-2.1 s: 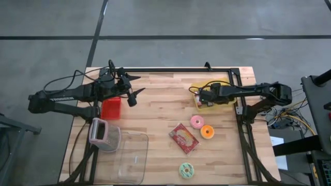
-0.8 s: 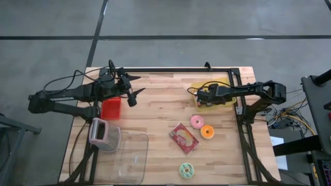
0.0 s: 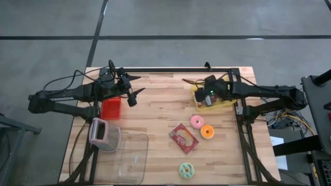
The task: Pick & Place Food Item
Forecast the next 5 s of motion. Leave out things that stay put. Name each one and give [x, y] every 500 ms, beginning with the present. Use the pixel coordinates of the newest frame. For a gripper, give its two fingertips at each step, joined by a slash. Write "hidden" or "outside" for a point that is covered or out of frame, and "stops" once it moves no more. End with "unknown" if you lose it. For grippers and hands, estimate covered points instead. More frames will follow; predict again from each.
robot's right gripper: [198, 89]/[204, 86] [185, 107]/[188, 102] [184, 118]/[187, 113] [183, 121]/[185, 116] [183, 129]/[187, 125] [191, 142]/[195, 137] [191, 152]/[195, 148] [189, 145]/[193, 141] [183, 139]/[187, 134] [188, 148]/[192, 144] [190, 152]/[194, 148]

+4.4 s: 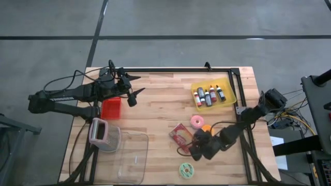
robot's left gripper: [141, 77]/[145, 88] [141, 77]/[145, 88] [141, 77]/[145, 88] [141, 77]/[145, 88] [141, 77]/[145, 88] [147, 84]/[151, 94] [152, 90]/[156, 97] [162, 108]/[164, 114] [169, 115]/[171, 120] [167, 120]/[170, 125] [170, 128]/[173, 134]

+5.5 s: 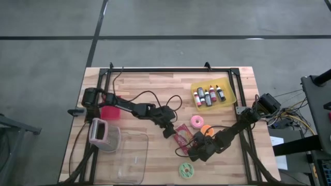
robot's left gripper: [173, 126]/[176, 133] [176, 131]/[178, 137] [174, 126]/[177, 133] [172, 127]/[175, 134] [175, 132]/[177, 139] [175, 135]/[177, 141] [176, 136]/[177, 139] [177, 137]/[177, 138] stops
robot's right gripper: [190, 151]/[194, 148] [190, 151]/[194, 148] [190, 151]/[194, 148] [190, 151]/[194, 148] [190, 151]/[194, 148] [190, 151]/[194, 148] [190, 151]/[194, 148] [190, 151]/[194, 148] [190, 151]/[194, 148] [191, 158]/[193, 154] [200, 156]/[203, 151]

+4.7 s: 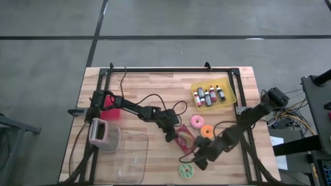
red snack packet: [185, 139] [185, 139] [185, 138] [186, 135] [182, 133] [166, 134] [149, 142] [133, 154] [136, 149] [133, 151] [134, 153]
robot's left gripper: [177, 136]/[177, 137] [177, 134]/[177, 135] [177, 135]/[177, 136] [178, 132]/[178, 133] [178, 128]/[178, 128] [158, 125]/[158, 126] [140, 136]/[140, 137] [127, 146]/[127, 146] [129, 142]/[129, 142] [127, 144]/[127, 145] [128, 146]/[128, 147]
robot's right gripper: [192, 161]/[194, 156] [206, 150]/[209, 146] [213, 145]/[217, 142] [213, 145]/[217, 141] [213, 144]/[217, 140] [212, 143]/[215, 138] [211, 142]/[214, 137] stops

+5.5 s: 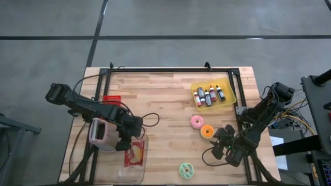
robot's left gripper: [130, 146]/[129, 148] [130, 146]/[129, 148] [131, 146]/[130, 147] [132, 146]/[132, 147] [133, 145]/[132, 148] [133, 143]/[131, 150] [133, 143]/[131, 150] [133, 143]/[131, 150] [135, 143]/[132, 150] [140, 142]/[136, 150] [146, 133]/[142, 141]

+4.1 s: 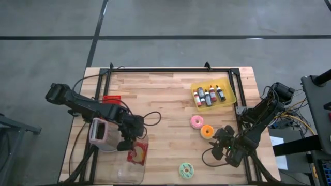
robot's left gripper: [136, 143]/[133, 150] [140, 142]/[136, 149] [149, 129]/[145, 137] [160, 125]/[156, 134] [162, 117]/[157, 126] [158, 106]/[153, 116] [154, 100]/[150, 109] [154, 105]/[150, 113] stops
robot's right gripper: [210, 143]/[213, 138] [209, 143]/[212, 138] [209, 143]/[212, 138] [209, 143]/[212, 138] [207, 141]/[210, 136] [205, 138]/[208, 132] [204, 136]/[206, 130] [201, 130]/[204, 125] [196, 127]/[199, 122] [194, 126]/[197, 121] [193, 129]/[196, 125]

